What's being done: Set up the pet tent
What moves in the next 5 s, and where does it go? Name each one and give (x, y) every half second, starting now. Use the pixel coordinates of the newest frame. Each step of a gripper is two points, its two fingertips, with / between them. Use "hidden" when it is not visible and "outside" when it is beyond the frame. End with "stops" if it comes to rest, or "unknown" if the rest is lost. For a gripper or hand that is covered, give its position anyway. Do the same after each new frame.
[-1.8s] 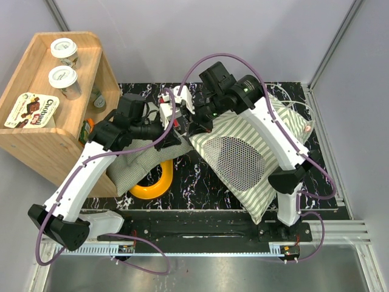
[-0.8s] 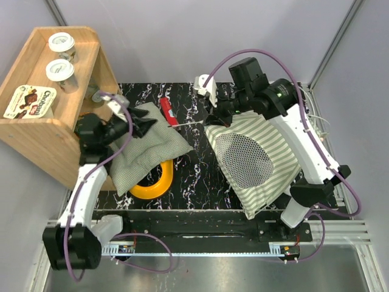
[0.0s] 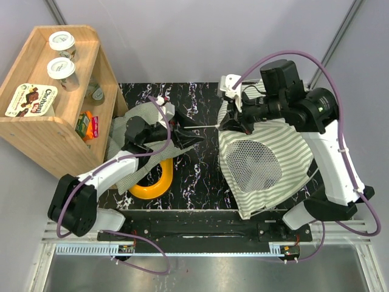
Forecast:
green-and-white striped pet tent: (268, 149) (269, 152) (269, 155) (263, 153) (261, 153) (259, 152) (251, 145) (240, 135) (233, 129) (231, 127) (230, 127)
robot's left gripper: (205, 127)/(206, 138) (207, 124)/(207, 135) (199, 124)/(200, 130) (221, 129)/(218, 141) (231, 141)/(224, 157) (226, 139)/(226, 139) (200, 122)/(200, 122) (183, 127)/(183, 127) (178, 137)/(178, 137) (169, 129)/(170, 139) (174, 111)/(176, 124)
robot's right gripper: (218, 127)/(218, 127) (219, 128)/(219, 128) (221, 121)/(221, 121) (220, 123)/(220, 123) (215, 121)/(215, 121) (213, 122)/(213, 122) (216, 117)/(216, 117) (216, 124)/(216, 124) (210, 138)/(210, 138) (208, 141)/(208, 141) (208, 142)/(208, 142)

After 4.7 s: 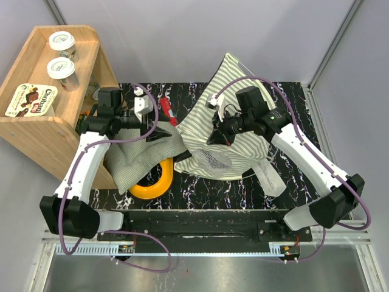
green-and-white striped pet tent: (230, 127) (230, 127) (230, 125) (227, 113) (231, 112) (231, 112) (237, 115) (250, 120) (250, 120) (249, 119) (243, 115)
robot's left gripper: (171, 120)/(172, 133) (181, 119)/(182, 129) (182, 131)/(182, 131) (184, 133)/(184, 133) (187, 132)/(187, 132) (189, 132)/(189, 132) (188, 123)/(188, 133) (193, 114)/(194, 128) (204, 118)/(205, 127) (205, 122)/(205, 122) (191, 119)/(191, 119)
robot's right gripper: (208, 142)/(208, 142) (208, 142)/(208, 142) (209, 142)/(209, 142) (206, 140)/(209, 133) (192, 136)/(196, 127) (193, 133)/(195, 128) (194, 132)/(194, 132) (195, 132)/(195, 132) (196, 132)/(196, 132) (198, 132)/(198, 132) (208, 131)/(208, 131)

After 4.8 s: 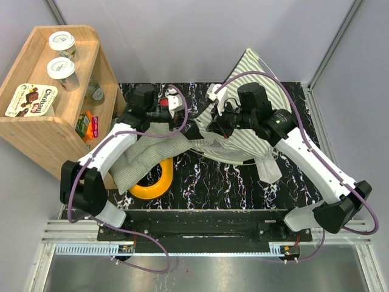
green-and-white striped pet tent: (244, 116) (241, 114) (239, 114) stops
robot's left gripper: (196, 120)/(196, 120) (187, 120)/(187, 120) (185, 120)/(185, 120) (185, 121)/(185, 121) (184, 122)/(184, 122) (186, 123)/(186, 123) (186, 122)/(186, 122) (186, 121)/(186, 121) (187, 122)/(187, 122) (188, 123)/(188, 123) (190, 126)/(190, 126)
robot's right gripper: (207, 128)/(207, 128) (208, 134)/(208, 134) (208, 136)/(208, 136) (209, 137)/(209, 137) (209, 135)/(209, 135) (209, 134)/(209, 134) (209, 137)/(209, 137) stops

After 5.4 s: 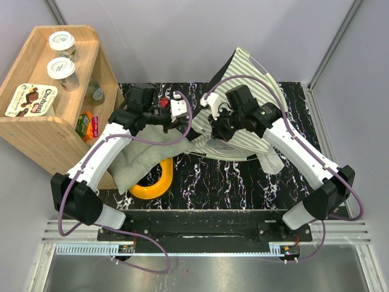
robot's right gripper: (213, 136)/(213, 136) (214, 135)/(214, 135) (215, 134)/(215, 134) (214, 137)/(214, 137) (214, 138)/(214, 138) (214, 135)/(214, 135) (214, 133)/(214, 133) (214, 133)/(214, 133) (212, 134)/(212, 134) (214, 137)/(219, 130) (223, 122)/(235, 111)

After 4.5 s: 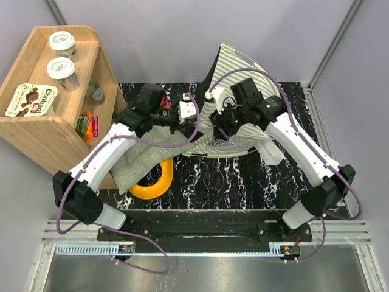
green-and-white striped pet tent: (235, 106) (235, 105) (235, 105) (235, 106) (237, 97) (239, 85) (265, 97) (277, 120) (265, 127) (263, 126) (261, 123)
robot's left gripper: (196, 124)/(196, 124) (196, 123)/(196, 123) (196, 124)/(196, 124) (196, 124)/(196, 124) (196, 127)/(197, 132) (177, 120)/(179, 127) (170, 114)/(173, 122) (170, 117)/(173, 125) (170, 119)/(174, 127) (169, 122)/(173, 130) (164, 123)/(168, 131)
robot's right gripper: (214, 137)/(219, 130) (226, 119)/(238, 108) (285, 113)/(299, 119) (280, 112)/(289, 116) (275, 118)/(275, 118) (284, 99)/(284, 99) (292, 59)/(292, 59) (268, 79)/(268, 79) (256, 66)/(272, 72) (275, 80)/(300, 81) (277, 153)/(277, 153)

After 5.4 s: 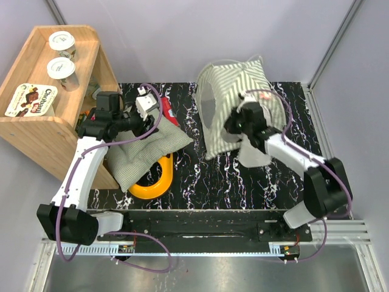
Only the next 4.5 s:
green-and-white striped pet tent: (239, 108) (225, 95) (225, 94) (225, 94) (228, 96) (234, 99) (235, 99) stops
green checked cushion: (143, 148) (143, 148) (143, 145) (144, 141) (155, 148) (169, 155) (186, 150) (203, 145) (214, 159) (211, 173)
robot's left gripper: (154, 122)/(159, 129) (148, 129)/(154, 137) (152, 142)/(162, 158) (156, 144)/(156, 144) (164, 131)/(164, 131) (178, 149)/(178, 149) (178, 156)/(178, 156) (182, 143)/(181, 154) (156, 112)/(164, 125) (153, 115)/(162, 128)
robot's right gripper: (223, 125)/(223, 125) (207, 127)/(212, 125) (203, 147)/(210, 143) (203, 148)/(211, 144) (213, 133)/(230, 127) (232, 151)/(244, 130) (219, 155)/(226, 135) (211, 148)/(211, 148) (219, 157)/(219, 157) (228, 159)/(228, 159)

